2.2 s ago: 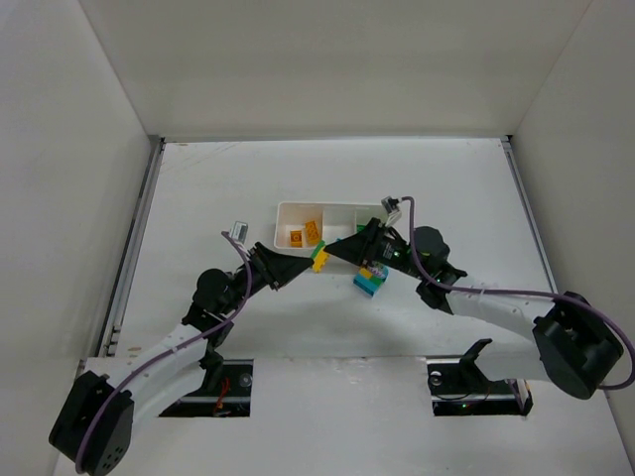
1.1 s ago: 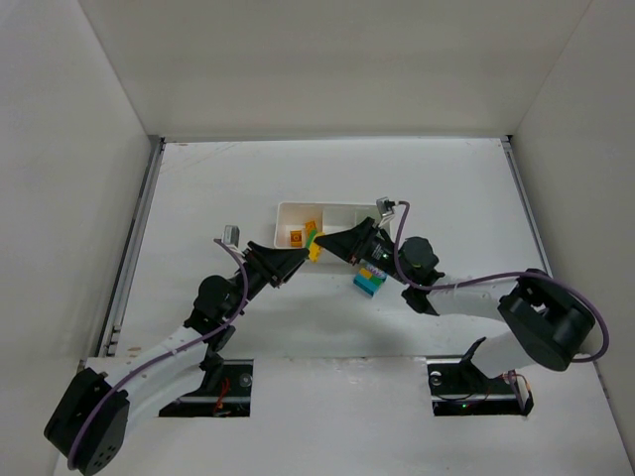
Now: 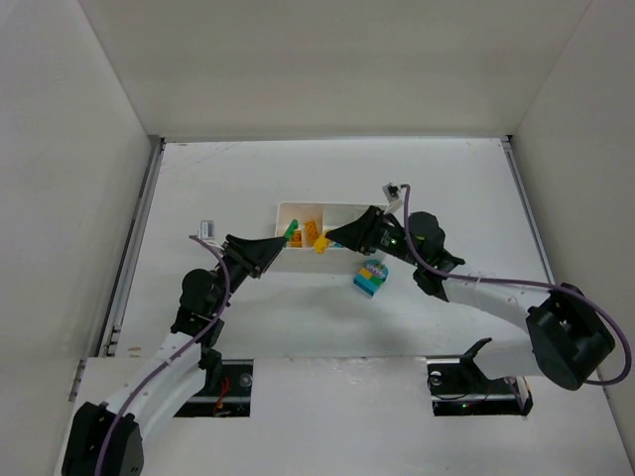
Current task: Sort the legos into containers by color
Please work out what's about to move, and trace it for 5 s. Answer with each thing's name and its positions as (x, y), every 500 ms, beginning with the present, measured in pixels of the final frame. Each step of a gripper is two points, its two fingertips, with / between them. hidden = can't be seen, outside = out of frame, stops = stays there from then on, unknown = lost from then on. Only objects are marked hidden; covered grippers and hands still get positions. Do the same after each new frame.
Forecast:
flat green brick: (291, 230) (280, 223) (286, 221) (343, 228) (376, 234) (378, 238) stops
long yellow brick: (321, 242) (308, 235) (305, 236) hidden hidden hidden hidden (309, 240) stops
long teal brick: (365, 285) (365, 285) (365, 285) (365, 285) (365, 285) (365, 285) (365, 285) (365, 285) (328, 296) stops
small yellow brick: (365, 273) (365, 273) (365, 273) (365, 273) (365, 273) (365, 273) (365, 273) (365, 273) (334, 286) hidden hidden
small green brick: (376, 281) (376, 281) (376, 281) (376, 281) (376, 281) (376, 281) (376, 281) (376, 281) (338, 299) stops
rounded teal printed brick: (376, 269) (376, 269) (376, 269) (376, 269) (376, 269) (376, 269) (376, 269) (376, 269) (346, 288) stops
robot's left gripper: (282, 240)/(284, 237) (266, 231)/(268, 228) (271, 233)/(273, 229) (337, 239)/(344, 238) (367, 232)/(377, 231) (364, 232)/(381, 230) (344, 246)/(359, 247) (316, 286)/(332, 287) (297, 283)/(313, 281) (287, 281)/(304, 277) (304, 294)/(319, 291)
robot's right gripper: (327, 234)/(331, 235) (300, 221)/(309, 221) (299, 221)/(317, 220) (388, 225)/(392, 226) (409, 234)/(420, 238) (406, 236)/(419, 241) (402, 248)/(406, 250) (378, 260)/(391, 265) (342, 287)/(357, 290) (326, 287)/(355, 282) (335, 290)/(362, 285)

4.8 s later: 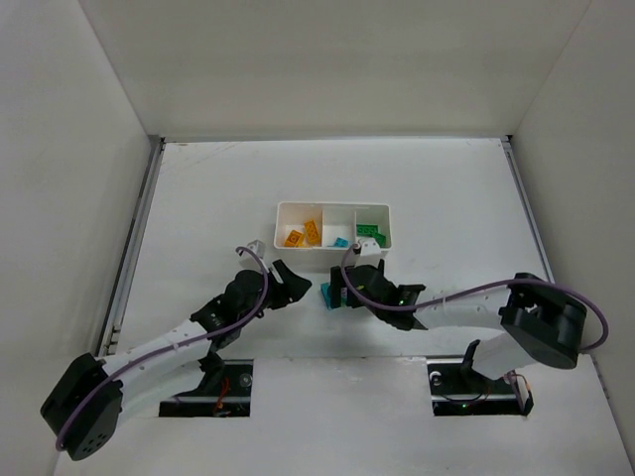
long teal brick: (327, 297) (328, 297) (330, 295) (332, 289) (326, 287) (318, 287) (312, 288) (308, 292) stops
small yellow brick: hidden (333, 287) (335, 285) (339, 282) hidden (327, 279) (321, 281) (316, 285) hidden hidden hidden
small green brick: (337, 299) (338, 298) (340, 298) (342, 294) (335, 293) (327, 292) (319, 294) (315, 297) (314, 297) hidden hidden
rounded teal printed brick: (344, 290) (344, 291) (347, 290) (350, 289) (345, 288) (337, 288) (329, 290) (326, 291) (325, 295) (321, 297) hidden
robot's left gripper: (293, 286)/(309, 282) (314, 297)/(327, 295) (326, 293)/(333, 292) (331, 286)/(333, 286) (329, 285)/(331, 284) (312, 279)/(314, 278) (308, 285)/(309, 284) (301, 289)/(303, 287) (289, 286)/(297, 280) (281, 287)/(291, 279) (298, 294)/(311, 286)
robot's right gripper: (329, 290)/(358, 284) (346, 280)/(368, 280) (342, 280)/(359, 282) (338, 278)/(356, 282) (336, 278)/(356, 282) (341, 279)/(362, 280) (329, 289)/(350, 290) (314, 303)/(338, 295) (311, 301)/(335, 282) (312, 301)/(326, 285) (313, 305)/(327, 287)

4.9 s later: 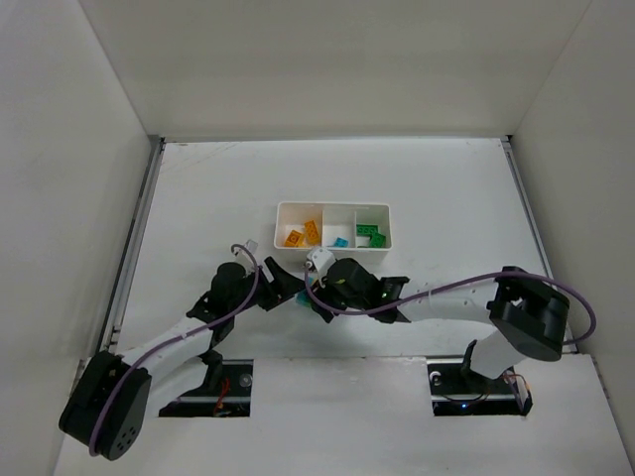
long teal brick: (304, 295) (307, 288) (308, 283) (290, 262) (283, 248) (279, 243) (287, 242) (298, 236) (308, 236) stops
small yellow brick: hidden (317, 279) (318, 279) (301, 258) (294, 244) (290, 238) (297, 237) (309, 230) (320, 230) stops
small green brick: hidden (311, 299) (313, 294) (295, 273) (289, 258) (285, 253) (292, 252) (304, 245) (315, 247) stops
rounded teal printed brick: hidden hidden hidden (330, 294) (342, 232) (340, 227) stops
robot's left gripper: (293, 292)/(306, 284) (307, 296)/(314, 291) (303, 287)/(308, 283) (287, 268)/(290, 263) (281, 253)/(284, 247) (276, 251)/(280, 245) (284, 249)/(288, 243) (296, 243)/(298, 238) (308, 243)/(309, 238) stops
robot's right gripper: (313, 306)/(328, 289) (315, 308)/(330, 290) (315, 304)/(331, 287) (321, 298)/(338, 281) (335, 219)/(357, 209) (334, 228)/(355, 221) (325, 227)/(351, 218) (331, 217)/(345, 215) (317, 233)/(330, 233) (319, 229)/(325, 231) (318, 230)/(321, 231)

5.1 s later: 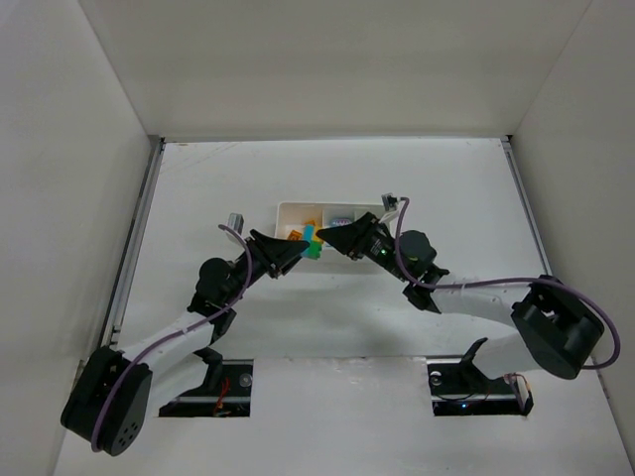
long teal brick: (307, 239) (292, 231) (282, 229) (280, 228) (283, 230) (290, 233) (290, 230) (288, 227) (310, 222) (334, 220) (346, 225)
small yellow brick: (317, 234) (326, 220) (309, 218) (307, 234) (309, 241) hidden hidden (306, 243) (306, 243) hidden (306, 243)
small green brick: (314, 250) (298, 241) (289, 238) (287, 238) (291, 239) (298, 241) (307, 237) (351, 228) (373, 236) (367, 243) (367, 243)
robot's left gripper: (306, 245)/(306, 241) (291, 237)/(291, 233) (282, 237)/(282, 232) (277, 236)/(278, 231) (281, 237)/(281, 232) (289, 239)/(290, 233) (291, 238)/(291, 233) (287, 235)/(287, 229) (310, 229)/(312, 224) (333, 221)/(339, 217) (337, 229)/(347, 226)
robot's right gripper: (319, 230)/(323, 231) (332, 220)/(336, 221) (301, 212)/(310, 213) (300, 219)/(316, 219) (308, 227)/(327, 228) (295, 238)/(301, 240) (300, 236)/(302, 238) (352, 222)/(358, 223) (371, 226)/(387, 228) (386, 224)/(408, 227) (396, 235)/(417, 240)

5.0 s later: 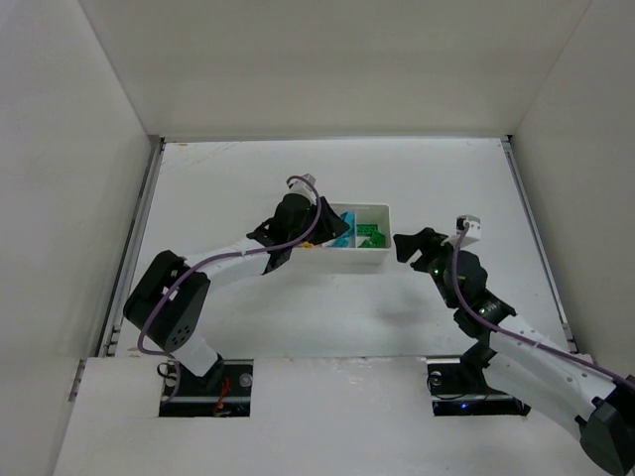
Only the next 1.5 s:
long teal brick: (346, 225) (348, 236) stops
robot's left gripper: (338, 228)/(347, 226) (317, 220)/(347, 213) (238, 246)/(269, 228) (220, 272)/(250, 250)
robot's right gripper: (396, 235)/(417, 239) (398, 237)/(423, 244) (407, 245)/(434, 257) (410, 249)/(436, 264)

